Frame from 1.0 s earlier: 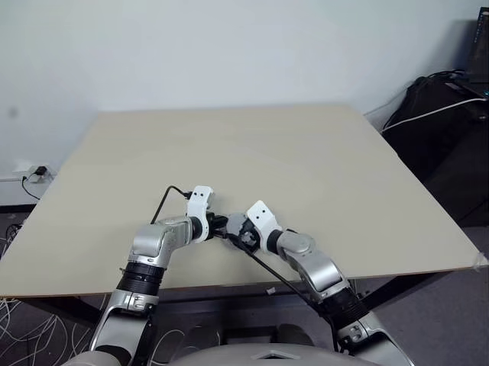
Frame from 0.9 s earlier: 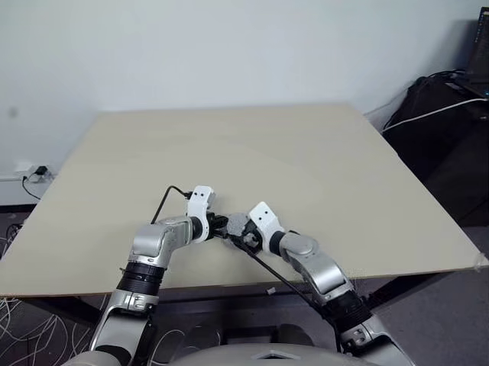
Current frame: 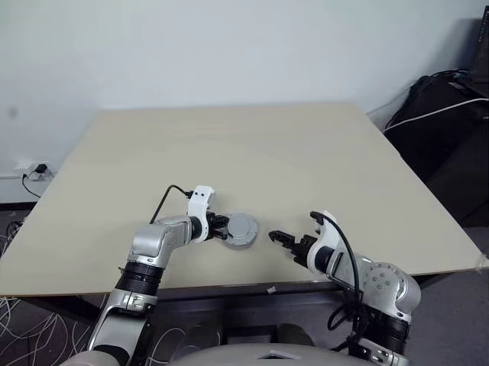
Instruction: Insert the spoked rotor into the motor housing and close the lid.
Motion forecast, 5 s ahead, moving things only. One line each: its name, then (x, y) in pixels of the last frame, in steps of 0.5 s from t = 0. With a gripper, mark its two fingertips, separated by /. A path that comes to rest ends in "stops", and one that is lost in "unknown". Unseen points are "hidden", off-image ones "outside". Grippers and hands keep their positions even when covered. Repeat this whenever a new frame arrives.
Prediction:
grey round motor housing: (239, 232) (238, 232) (235, 233) (233, 233) (230, 230) (229, 229) (230, 227) (224, 223) (218, 219) (214, 223) (208, 233)
grey round lid: (239, 228) (238, 228) (235, 229) (233, 229) (230, 226) (228, 225) (229, 223) (223, 219) (217, 215) (213, 219) (207, 230)
left gripper: (231, 221)/(228, 238) (231, 221)/(227, 238) (228, 221)/(224, 239) (225, 221)/(222, 239) (221, 220)/(218, 237) (223, 218)/(220, 237) (233, 211)/(229, 235) (223, 215)/(222, 233) (213, 220)/(214, 231) (204, 219)/(206, 232) (199, 218)/(200, 234)
right gripper: (269, 234)/(272, 239) (254, 225)/(267, 240) (242, 223)/(256, 240) (234, 220)/(249, 237) (234, 225)/(243, 239) (237, 226)/(244, 235) (240, 224)/(246, 234) (235, 220)/(241, 230) (230, 216)/(236, 226) (226, 220)/(232, 230) (221, 229)/(228, 240)

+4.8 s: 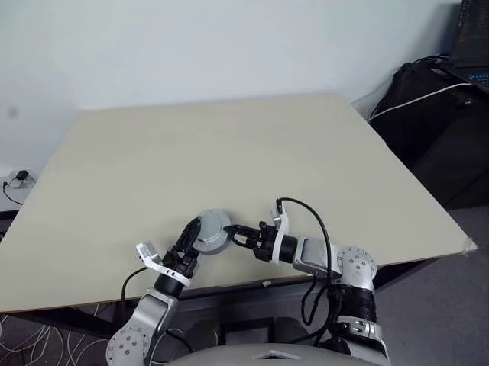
grey round motor housing: (211, 233) (205, 235) (210, 236) (190, 215) (169, 203) (170, 201) (173, 200) (172, 206) stops
grey round lid: (209, 228) (204, 232) (209, 232) (189, 212) (169, 199) (170, 197) (173, 196) (172, 202) stops
left gripper: (199, 217)/(200, 233) (199, 220)/(199, 236) (203, 221)/(203, 237) (182, 202)/(182, 217) (162, 192)/(164, 204) (162, 190)/(164, 202) (164, 193)/(169, 203) (158, 222)/(178, 218) (157, 236)/(191, 230) (162, 227)/(195, 228) (162, 229)/(194, 231)
right gripper: (223, 228)/(230, 239) (219, 230)/(226, 242) (230, 221)/(239, 236) (246, 226)/(263, 225) (250, 233)/(274, 218) (249, 233)/(274, 217) (251, 234)/(276, 218) (251, 236)/(275, 221) (258, 239)/(283, 226) (279, 236)/(309, 227) (275, 230)/(306, 221)

